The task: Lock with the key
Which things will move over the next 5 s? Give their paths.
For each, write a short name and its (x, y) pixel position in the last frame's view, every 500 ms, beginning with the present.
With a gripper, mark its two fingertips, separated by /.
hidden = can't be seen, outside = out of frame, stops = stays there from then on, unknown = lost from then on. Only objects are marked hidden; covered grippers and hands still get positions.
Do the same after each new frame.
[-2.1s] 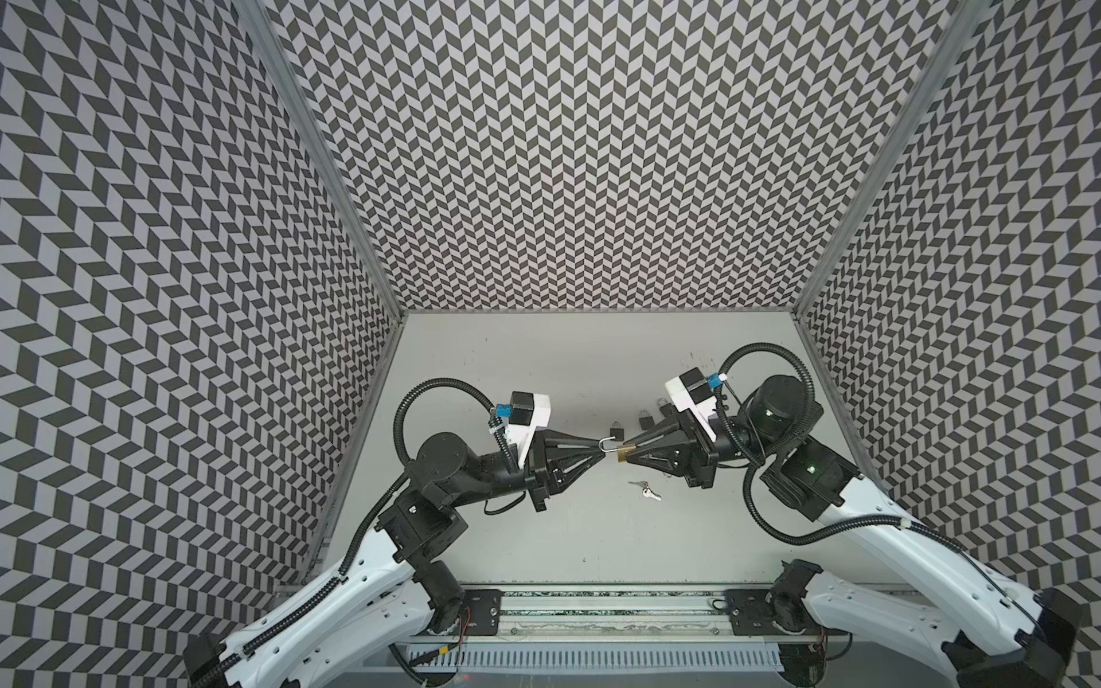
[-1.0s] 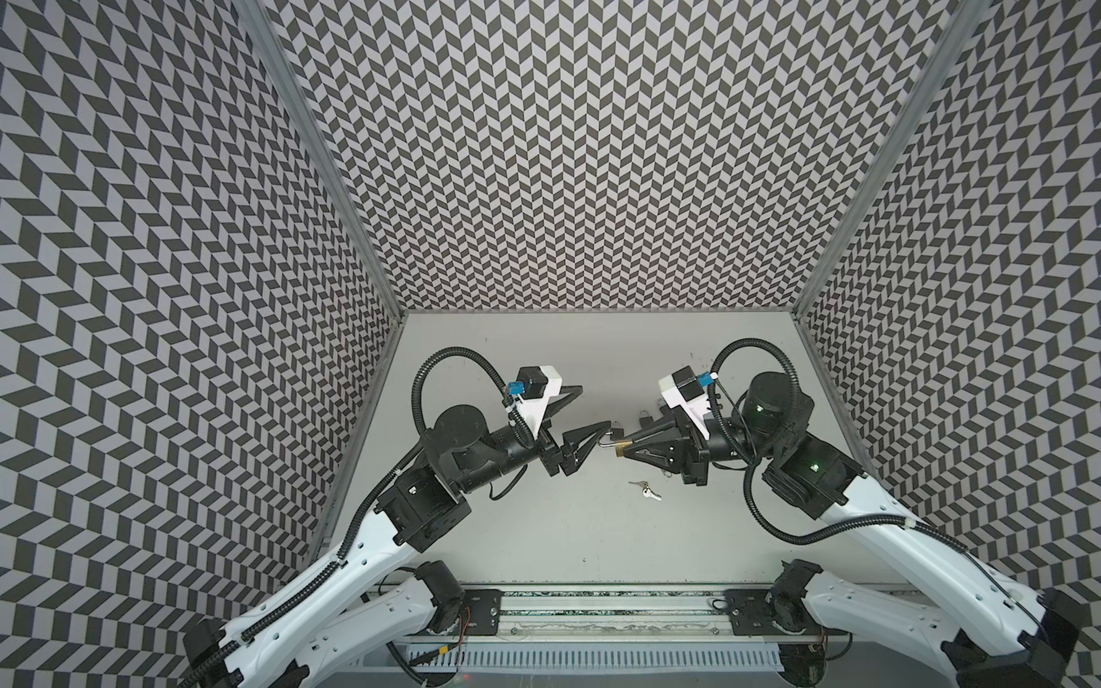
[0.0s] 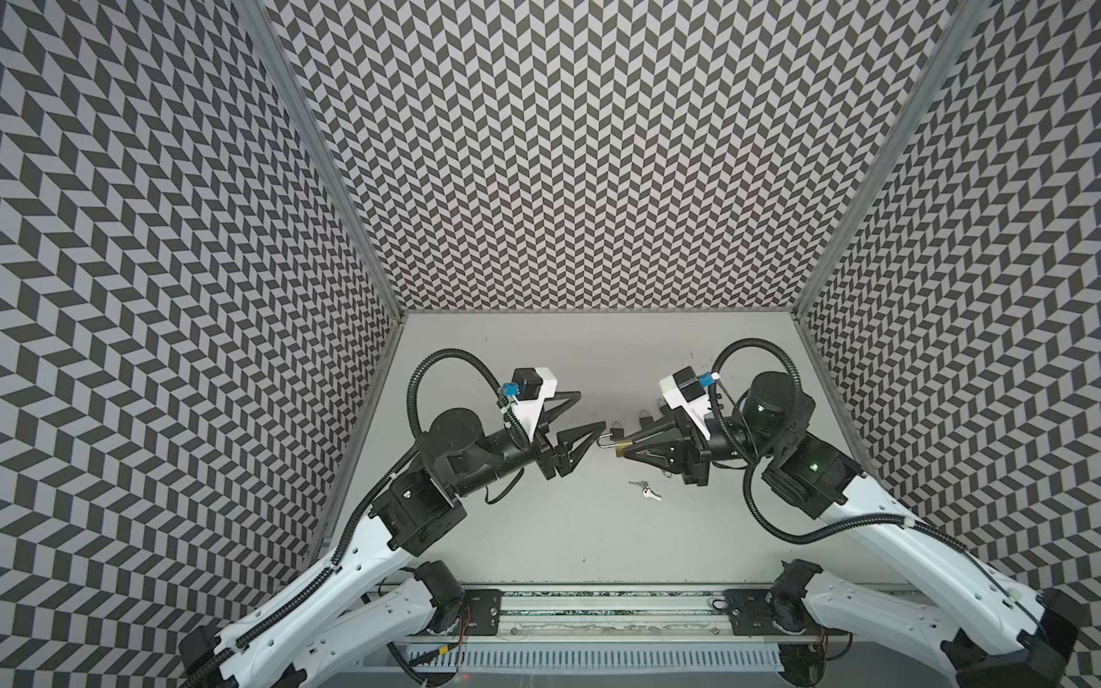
robot's left gripper: (582, 396)/(605, 425) (591, 403)/(611, 432) (586, 411)/(604, 441) (588, 419)/(602, 461) (606, 441)/(610, 461) (608, 445)/(610, 454) (610, 450)/(610, 451) (618, 458)/(618, 460) (618, 459)/(618, 460) (628, 455)/(629, 457) (614, 458)/(614, 460)

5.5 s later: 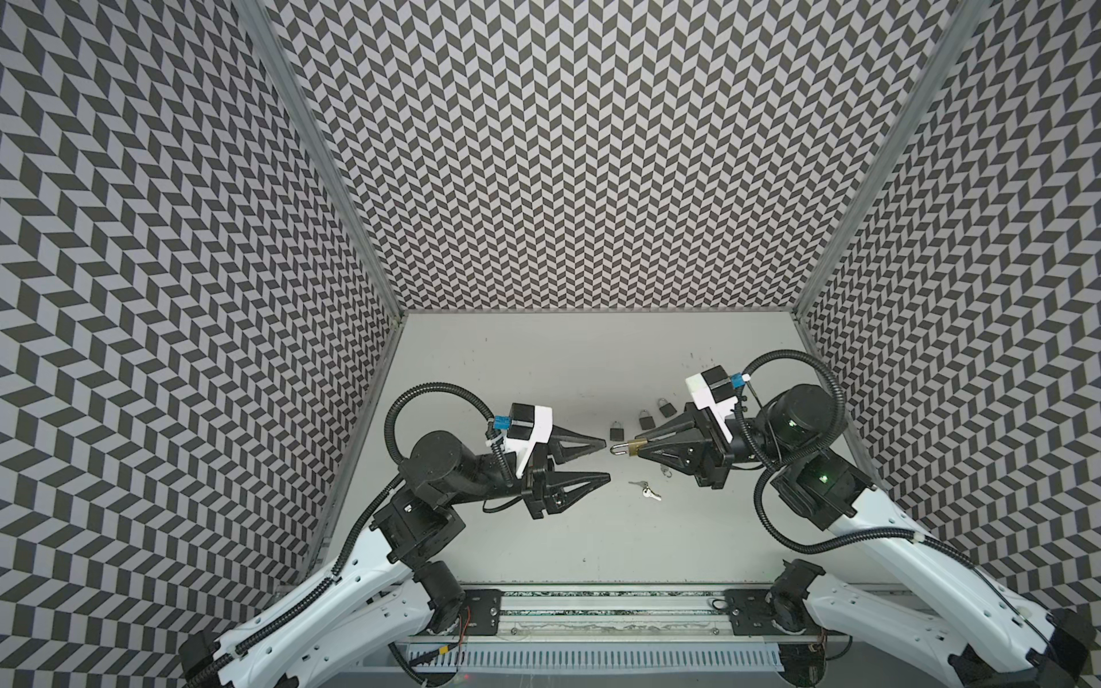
robot's left gripper: (605, 444)/(609, 476) (611, 446)/(614, 472) (612, 456)/(613, 466) (612, 460)/(612, 462) (615, 457)/(616, 459) (613, 460)/(613, 462) (625, 464)/(625, 466) (607, 456)/(607, 457) (596, 444)/(601, 471) (609, 435)/(615, 471) (614, 446)/(616, 455)

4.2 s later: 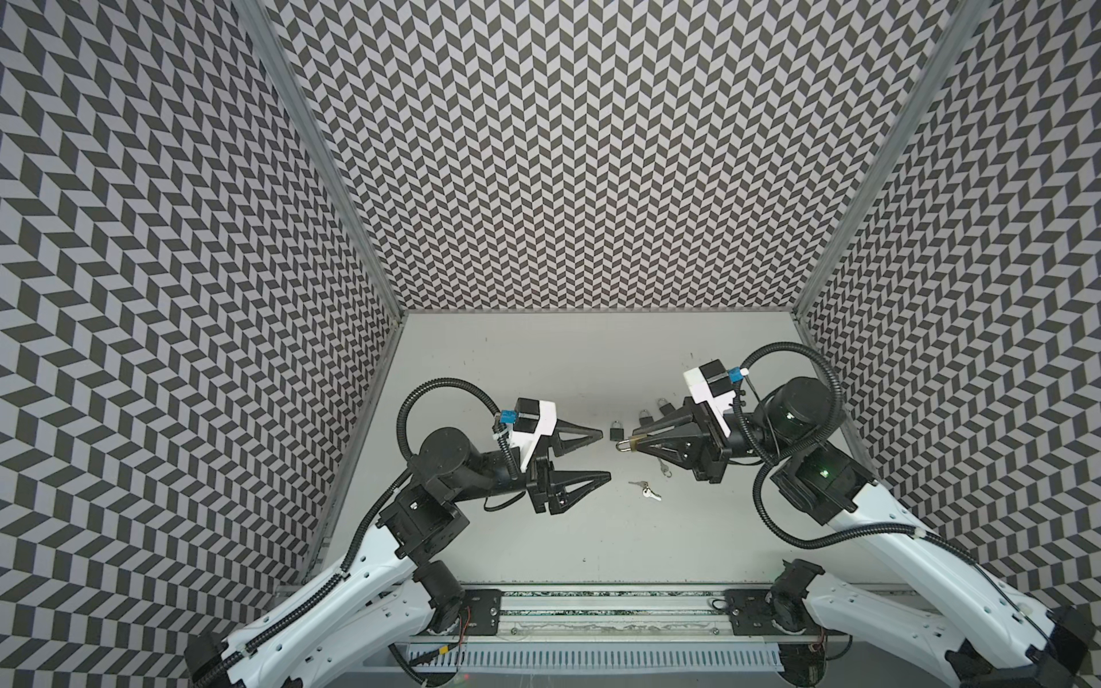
brass padlock: (631, 442) (619, 453) (619, 450) (613, 450) (612, 451) (612, 452) (608, 453) (591, 433) (583, 452) (577, 466) (580, 464)
small keys on a ring: hidden hidden hidden (634, 448) (634, 450) (635, 452) (638, 450) (651, 439) (641, 469) (630, 494) (621, 503)
robot's left gripper: (603, 435)/(610, 475) (611, 438)/(616, 463) (613, 449)/(613, 451) (604, 448)/(604, 450) (606, 451)/(606, 452) (606, 451)/(606, 453) (600, 451)/(600, 452) (583, 429)/(584, 430) (573, 460)/(574, 460) stops
robot's right gripper: (635, 442)/(634, 436) (623, 455)/(622, 450) (622, 453)/(621, 448) (636, 461)/(630, 430) (632, 453)/(629, 439) (631, 444)/(631, 443) (643, 442)/(643, 440) (655, 421)/(656, 420) (645, 431)/(646, 430) (633, 491)/(634, 490) (618, 501)/(619, 501)

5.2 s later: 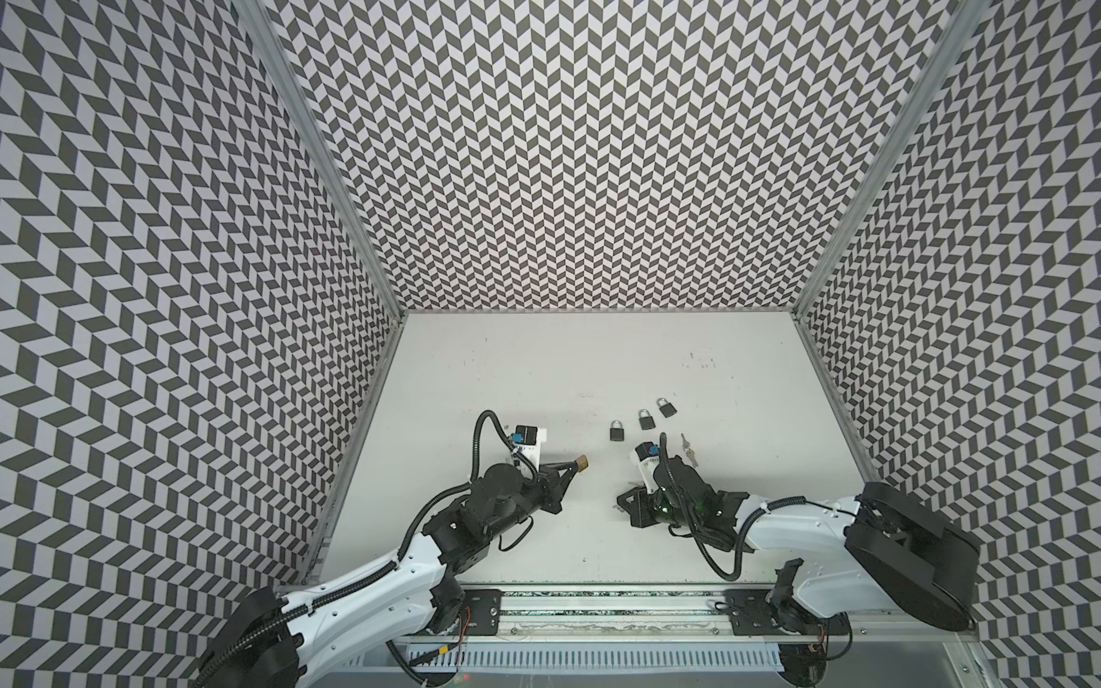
brass padlock: (580, 464) (585, 470) (592, 482) (598, 494) (598, 492) (597, 492) (608, 470) (600, 460) (595, 455) stops
robot's left gripper: (575, 466)/(576, 466) (572, 463)/(572, 463) (589, 485)/(589, 486) (593, 494)/(593, 495) (595, 493)/(595, 494) (593, 491)/(593, 493) (549, 438)/(582, 451) (527, 453)/(565, 453) (522, 455)/(560, 452) stops
robot's right gripper: (617, 501)/(618, 501) (617, 487)/(625, 484) (606, 470)/(615, 446) (603, 492)/(610, 467) (602, 503)/(604, 485) (602, 496)/(602, 493) (611, 465)/(613, 464) (600, 463)/(602, 463) (590, 453)/(593, 454) stops

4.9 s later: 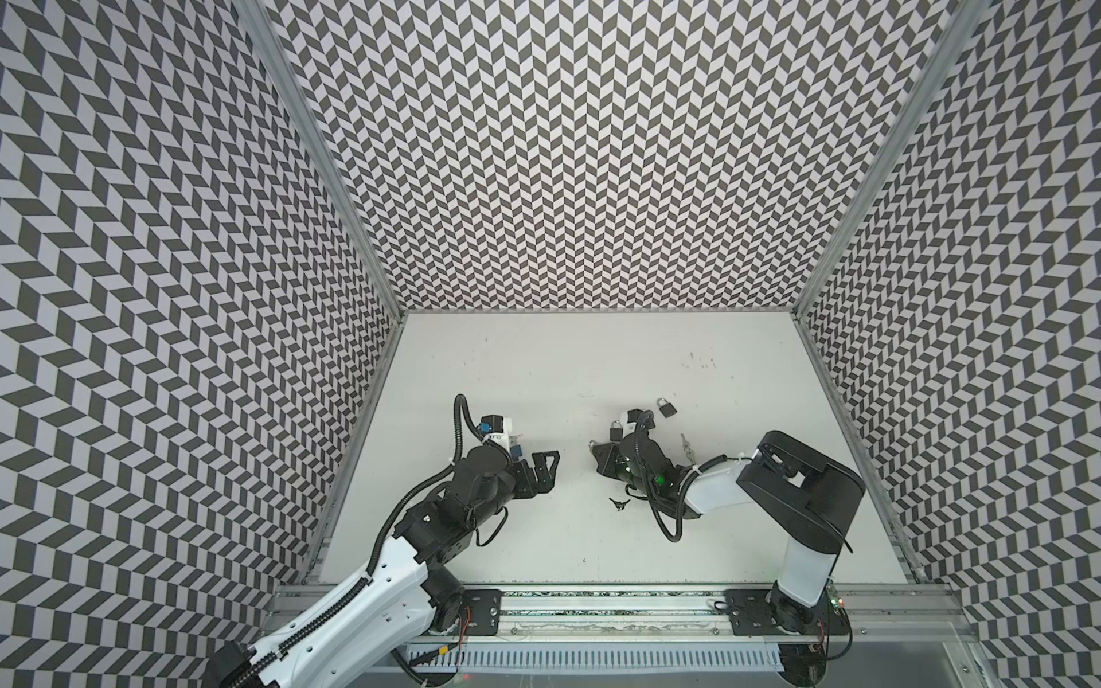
blue padlock with key: (514, 452) (514, 452) (514, 452) (514, 452) (514, 452) hidden hidden (570, 485) (570, 485) hidden (569, 482)
robot's left gripper: (519, 458)/(557, 454) (519, 459)/(557, 454) (498, 448)/(534, 436) (457, 430)/(489, 409) (459, 433)/(491, 413) (454, 436)/(487, 415) (465, 438)/(497, 418) (522, 477)/(556, 466) (512, 475)/(545, 461) (495, 474)/(528, 457) (501, 469)/(533, 454)
robot's right gripper: (595, 448)/(598, 449) (595, 447)/(602, 449) (591, 438)/(602, 439) (531, 450)/(544, 445) (506, 446)/(523, 437) (511, 446)/(523, 438) (542, 462)/(550, 456) (574, 489)/(588, 482) (574, 504)/(581, 499) (550, 488)/(553, 487) (540, 461)/(547, 452)

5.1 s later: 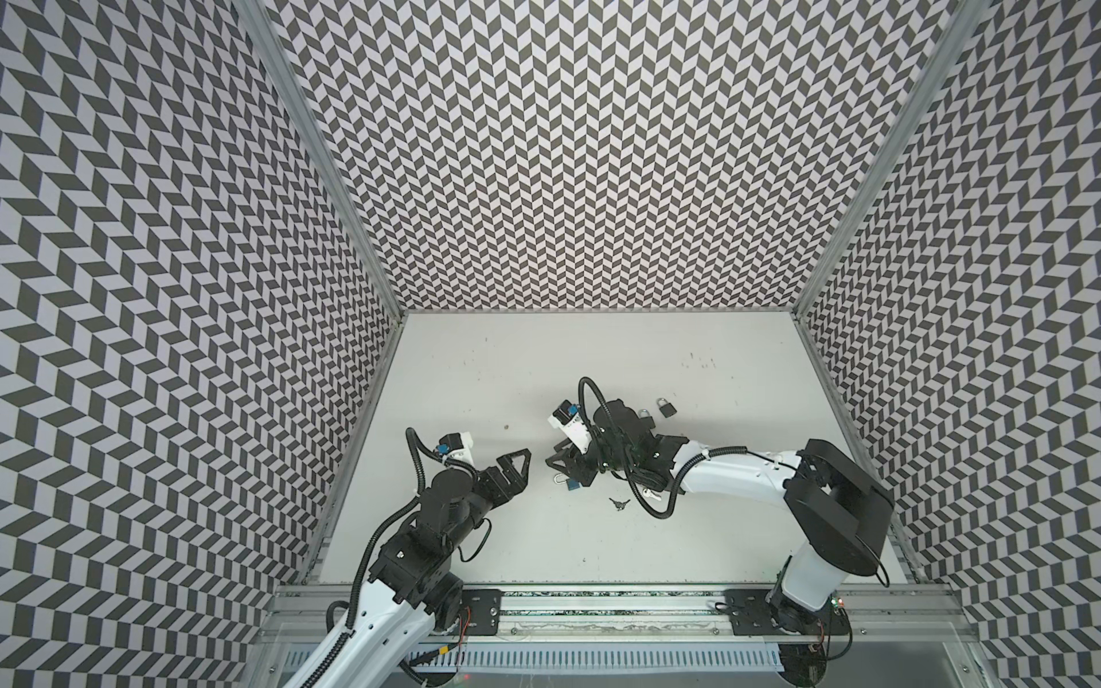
blue padlock with key: (569, 482) (569, 482) (570, 482) (573, 482) (579, 470) (587, 458) (589, 458) (588, 458) (583, 451) stops
robot's left gripper: (499, 468)/(529, 452) (499, 467)/(521, 448) (501, 466)/(523, 449) (500, 466)/(522, 448) (499, 455)/(521, 440) (539, 425)/(560, 429) (576, 440)/(588, 448) (586, 445)/(588, 447) (582, 440)/(583, 440) (570, 428)/(570, 428) (575, 430)/(575, 431)
robot's right gripper: (547, 461)/(554, 450) (564, 494)/(569, 464) (567, 502)/(569, 476) (569, 493)/(571, 479) (576, 487)/(578, 477) (594, 462)/(597, 453) (588, 471)/(590, 461) (588, 471)/(590, 462) (587, 479)/(597, 442) (604, 456)/(611, 421) (594, 448)/(596, 425)

